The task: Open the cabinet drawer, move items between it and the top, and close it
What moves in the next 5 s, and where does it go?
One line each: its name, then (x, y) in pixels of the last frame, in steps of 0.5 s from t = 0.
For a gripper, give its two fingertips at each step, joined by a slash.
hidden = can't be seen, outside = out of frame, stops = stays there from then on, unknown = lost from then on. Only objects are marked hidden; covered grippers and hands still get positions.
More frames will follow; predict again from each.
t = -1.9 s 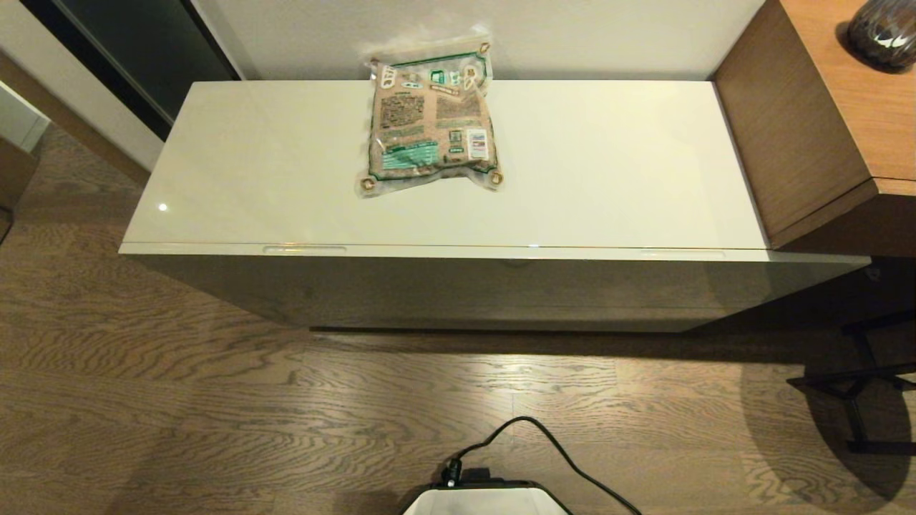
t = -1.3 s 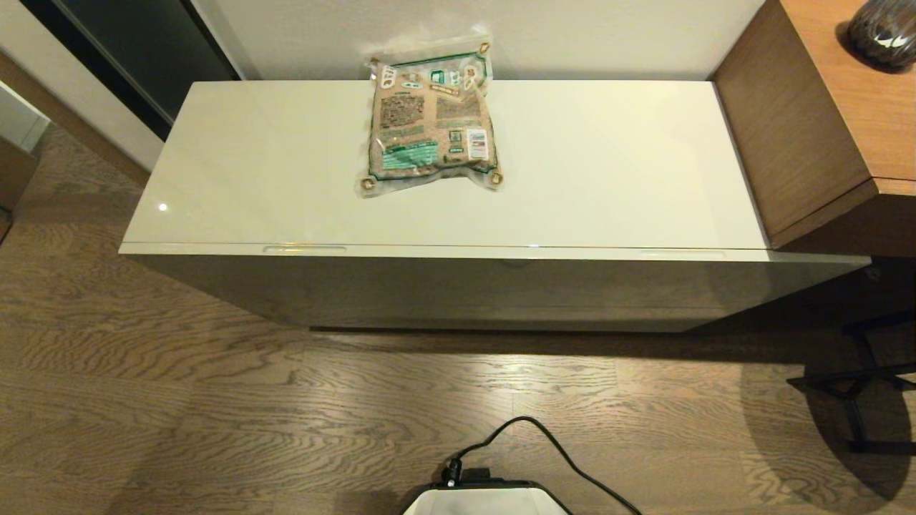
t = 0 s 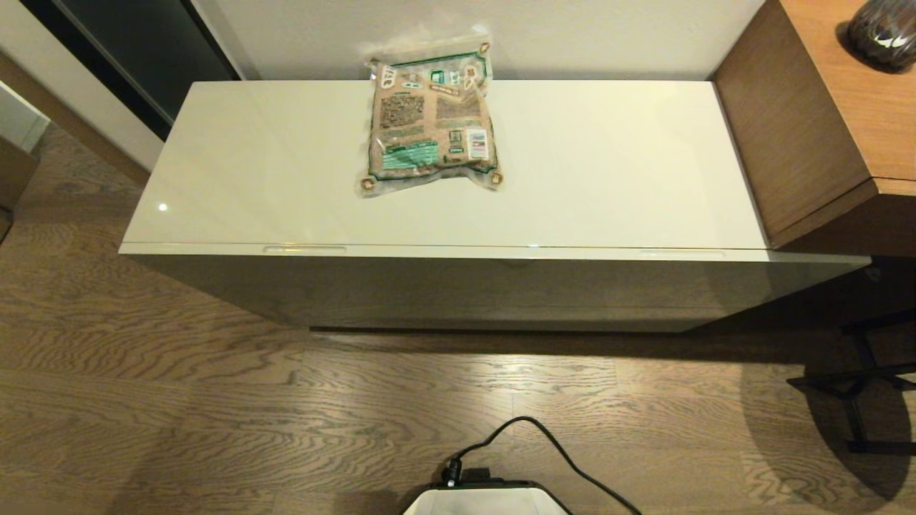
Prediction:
cream cabinet drawer: (495, 273) (495, 273) (495, 273) (495, 273) (495, 273) (495, 273) (495, 273) (495, 274) (495, 293) (494, 313) (493, 335)
robot's left gripper: outside outside (202, 324)/(205, 324) (262, 264)/(264, 264) (291, 259)/(294, 259) (303, 259)/(306, 259) (314, 247)/(317, 247) (317, 265)/(320, 265) (315, 315)/(318, 315) (307, 353)/(309, 352) (247, 373)/(249, 371)

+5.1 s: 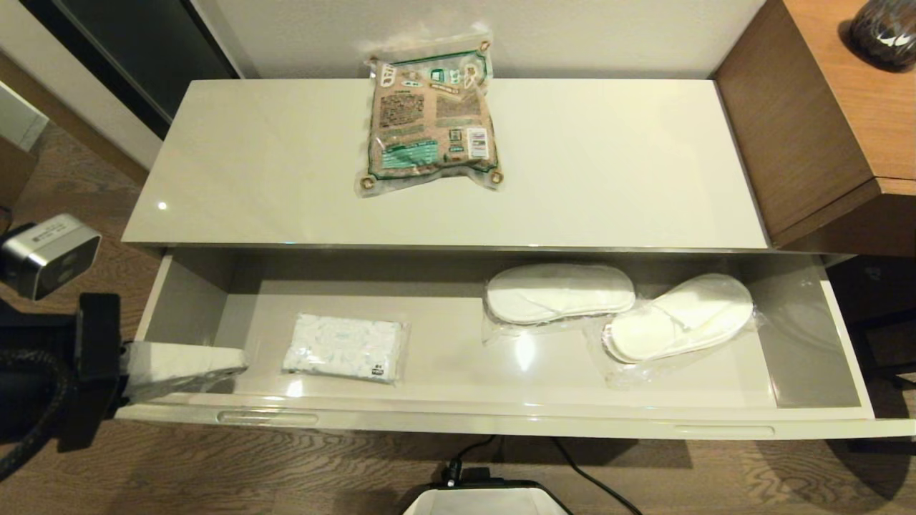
robot's left gripper: (242, 368)/(245, 366) (264, 293)/(266, 291) (296, 216)/(298, 213) (311, 178)/(319, 144) (344, 178)/(341, 127) (393, 194)/(393, 139) (389, 200)/(396, 151) (369, 215)/(390, 174) (407, 225)/(431, 186) (418, 227)/(428, 212) (402, 223)/(404, 220)

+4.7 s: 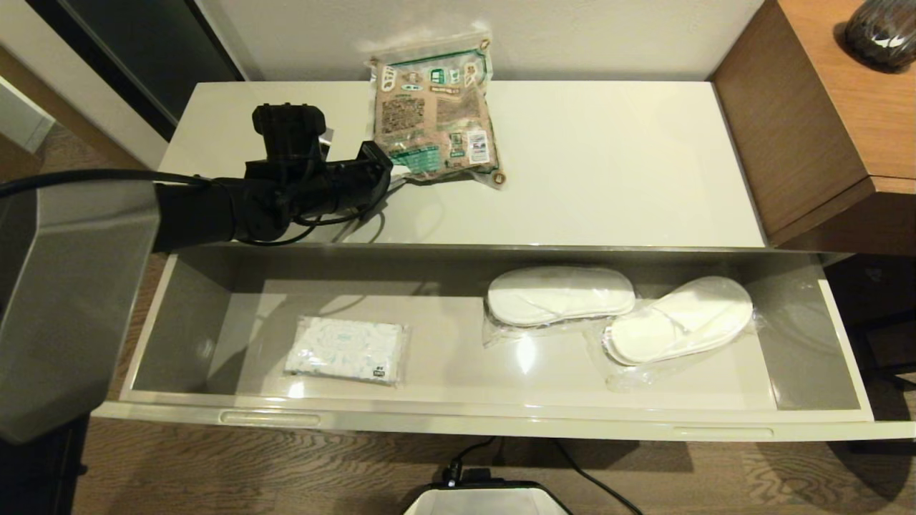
brown and green plastic bag: (432, 114) (427, 118) (416, 137) (406, 154) stops
robot's left gripper: (417, 224)/(420, 221) (396, 221)/(398, 218) (368, 211)/(370, 208) (307, 194)/(309, 191) (293, 247)/(294, 245) (296, 237)/(309, 215) (311, 241)/(330, 207) (328, 245)/(350, 207) (364, 252)/(389, 217) (346, 251)/(374, 219) (346, 258)/(376, 227)

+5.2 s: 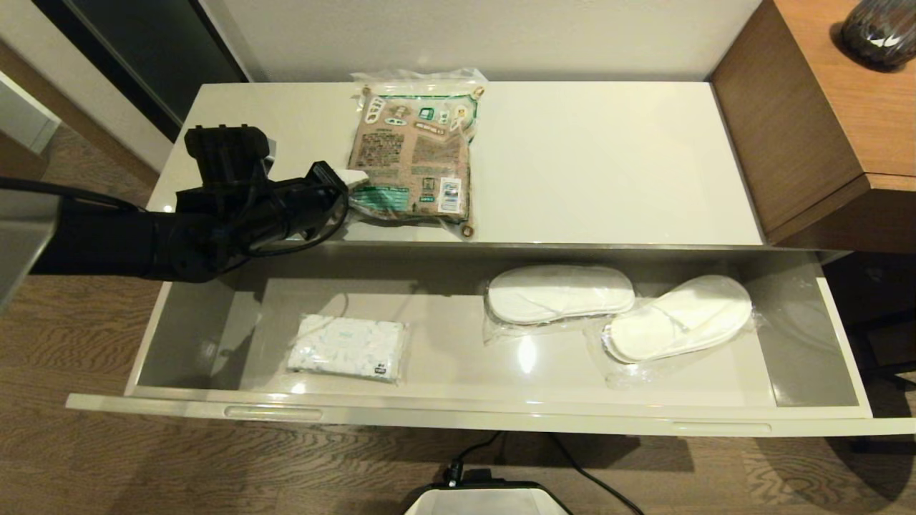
brown and green plastic bag: (411, 154) (409, 152) (406, 150) (380, 175) (323, 230) (299, 277) (280, 318) (300, 325) (323, 332) (346, 330) (349, 329)
robot's left gripper: (355, 258)/(377, 236) (369, 254)/(376, 247) (360, 242)/(367, 235) (327, 223)/(331, 218) (261, 205)/(263, 199) (193, 239)/(196, 234) (220, 284)/(223, 280) (245, 315)/(248, 311) (280, 322)/(283, 319) (304, 333)/(307, 330) (312, 343)/(318, 337)

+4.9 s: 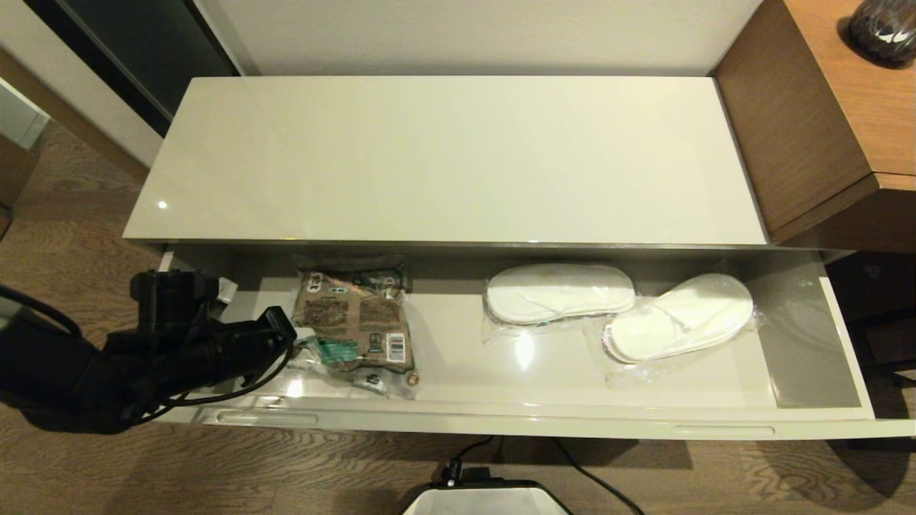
robot's left gripper: (312, 341)/(316, 337) (299, 346)/(323, 321) (269, 324)/(302, 284) (196, 364)/(237, 313) (117, 473)/(125, 467) outside outside outside outside outside outside

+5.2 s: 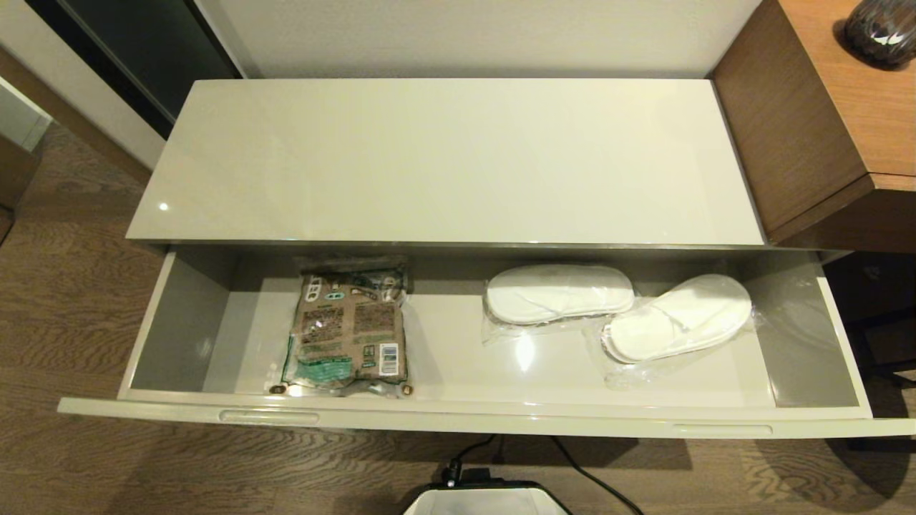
robot's right gripper: outside outside outside outside outside outside outside (896, 207)/(897, 208) (688, 266)/(690, 267) (652, 280)/(653, 281) (632, 288)/(633, 289)

